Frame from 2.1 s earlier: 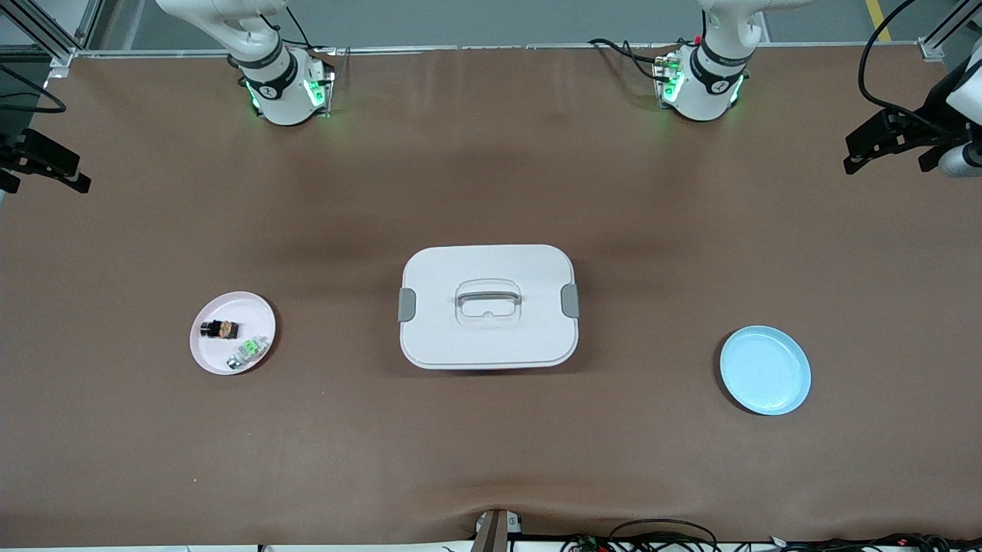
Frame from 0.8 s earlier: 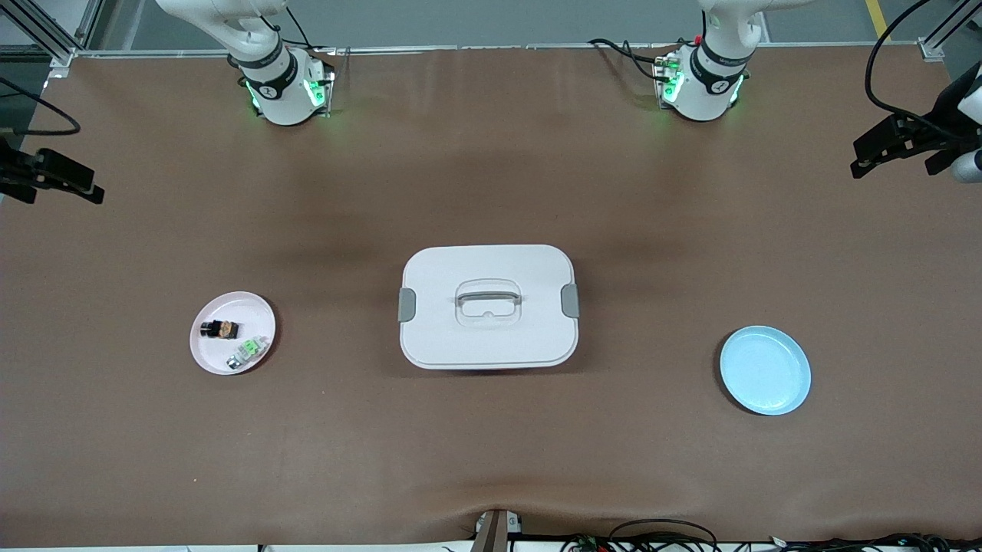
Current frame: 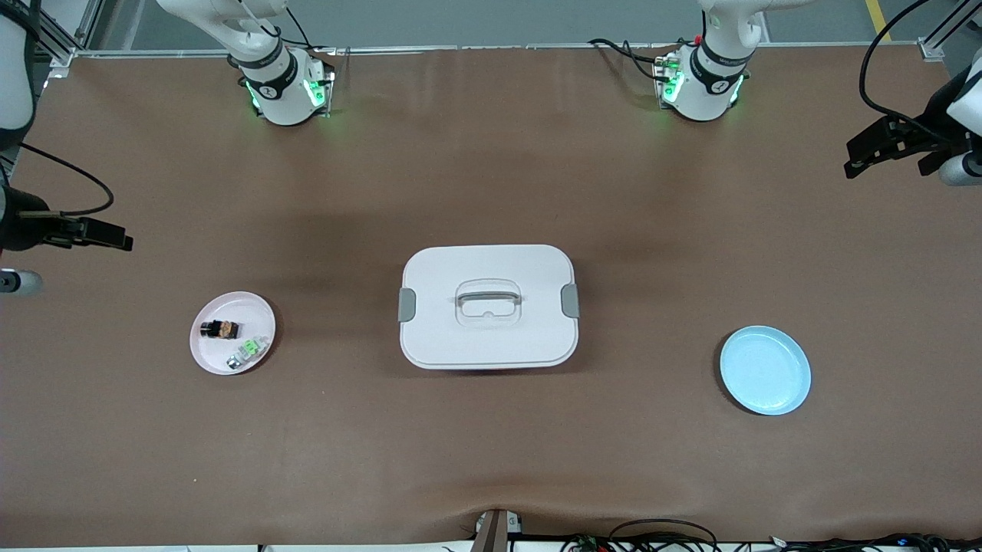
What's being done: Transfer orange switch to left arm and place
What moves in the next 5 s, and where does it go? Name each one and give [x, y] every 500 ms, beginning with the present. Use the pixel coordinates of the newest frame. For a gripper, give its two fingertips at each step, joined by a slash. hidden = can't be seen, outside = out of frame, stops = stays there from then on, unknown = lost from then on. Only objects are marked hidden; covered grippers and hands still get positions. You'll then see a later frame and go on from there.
robot's left gripper: [849, 173]/[917, 171] [844, 185]/[911, 184] stops
robot's right gripper: [73, 242]/[128, 244] [109, 272]/[158, 275] [138, 289]/[183, 292] [159, 305]/[201, 309] [174, 313]/[215, 318] [184, 324]/[224, 328] [196, 334]/[234, 337] stops

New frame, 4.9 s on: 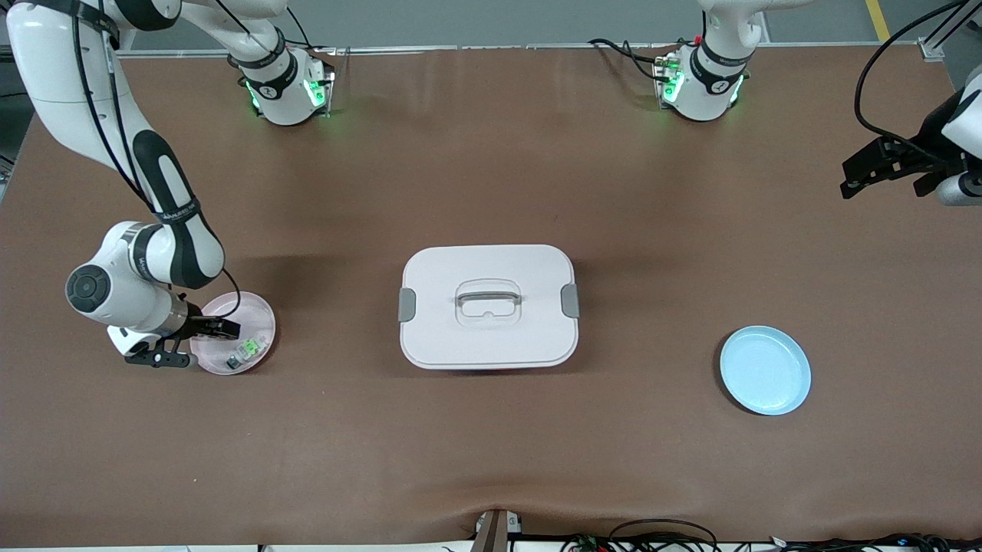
orange and black switch: [219, 330] [220, 330] [232, 324] [246, 315] [263, 302] [301, 292] [341, 282] [393, 277] [445, 272] [490, 266] [530, 259]
robot's left gripper: [846, 193]/[912, 191] [848, 190]/[915, 187] [848, 190]/[915, 187] [847, 189]/[913, 186] [848, 188]/[914, 186] [848, 189]/[914, 186] [808, 186]/[871, 190] [714, 193]/[765, 205] [609, 209]/[661, 218] [571, 217]/[622, 230] [552, 208]/[596, 222]
robot's right gripper: [195, 332]/[233, 334] [204, 332]/[232, 335] [224, 322]/[248, 327] [237, 306]/[258, 318] [259, 292]/[277, 314] [303, 278]/[319, 310] [337, 261]/[350, 298] [387, 260]/[396, 302] [444, 251]/[448, 295] [495, 231]/[498, 275] [532, 237]/[533, 280]

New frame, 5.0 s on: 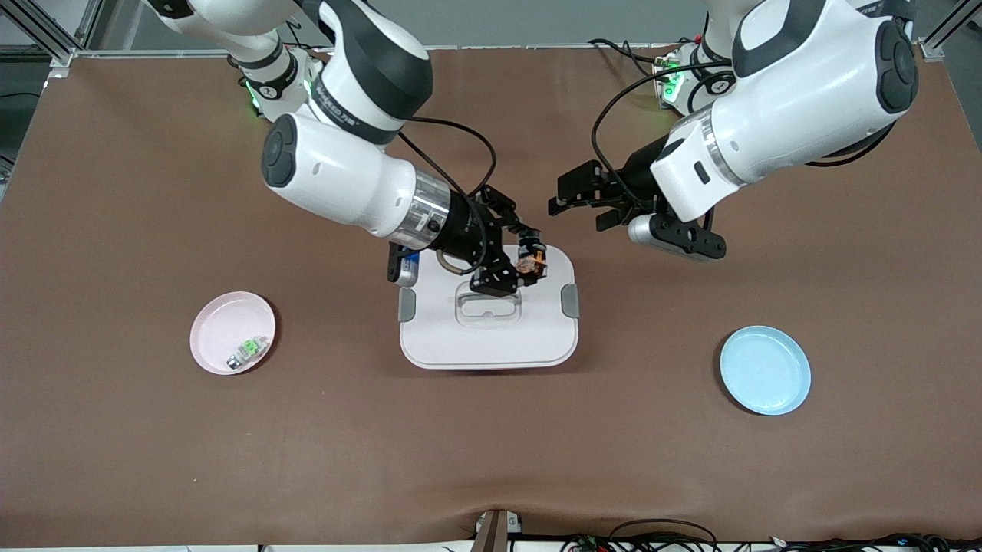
orange and black switch: [531, 259] [552, 245] [560, 238] [565, 235] [587, 251] [609, 267] [650, 286] [708, 309] [735, 320] [762, 326] [774, 335]
robot's left gripper: [552, 208]/[596, 222] [551, 219]/[588, 235] [551, 235]/[581, 247] [555, 235]/[570, 242] [564, 242]/[579, 248] [586, 258]/[602, 263] [646, 291]/[662, 295] [698, 311]/[715, 315] [726, 322]/[743, 328] [757, 329]/[771, 339] [774, 338]/[787, 350]
robot's right gripper: [533, 237]/[534, 280] [555, 225]/[555, 268] [572, 210]/[570, 254] [578, 209]/[575, 253] [575, 200]/[572, 259] [574, 206]/[576, 264] [546, 216]/[582, 244] [498, 233]/[552, 244] [432, 252]/[488, 233] [376, 268]/[427, 234] [261, 267]/[321, 237]

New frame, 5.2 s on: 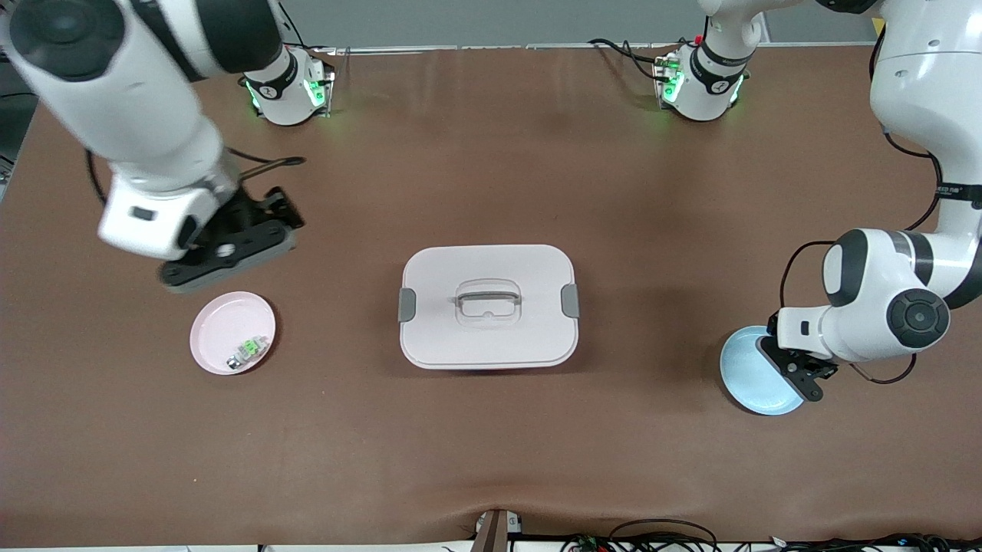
orange and black switch: [778, 337] [774, 356] [770, 364] [766, 369] stops
robot's left gripper: [772, 343]/[784, 356] [764, 352]/[772, 366] [766, 361]/[772, 376] [754, 366]/[757, 380] [751, 363]/[756, 384] [755, 355]/[773, 399] [781, 332]/[816, 373] [808, 307]/[858, 335] [809, 273]/[865, 282] [776, 238]/[835, 234] [792, 203]/[855, 199]
robot's right gripper: [220, 272]/[285, 245] [109, 281]/[182, 263] [50, 283]/[125, 272] [23, 282]/[98, 274] outside/[60, 261] outside/[50, 258] outside/[64, 248] [16, 225]/[81, 226] [21, 219]/[86, 220] [18, 215]/[84, 212] [12, 202]/[80, 199]

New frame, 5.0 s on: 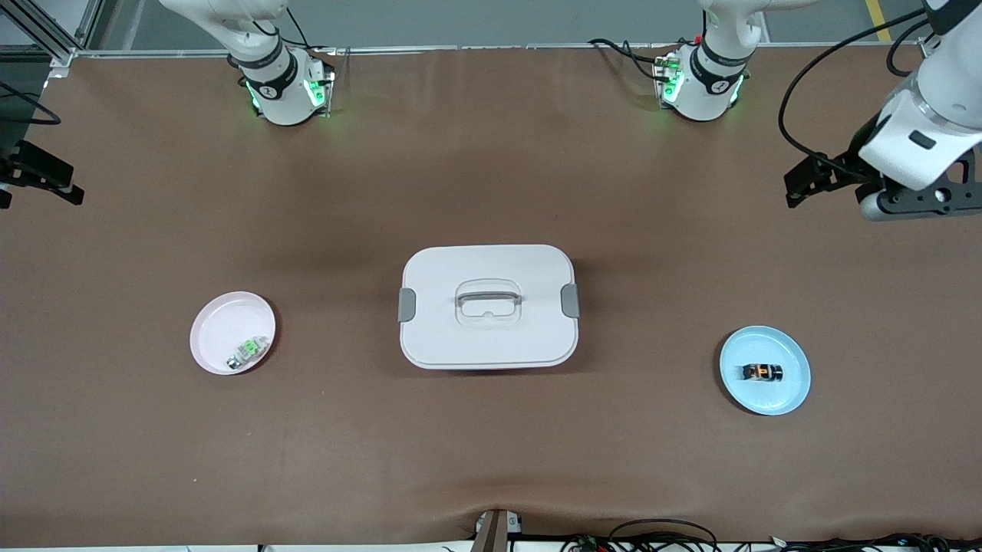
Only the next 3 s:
robot's left gripper: [791, 202]/[854, 198] [804, 185]/[869, 182] [809, 187]/[875, 187] [825, 184]/[891, 185] [831, 180]/[900, 181] [837, 177]/[905, 178] [839, 177]/[907, 178]

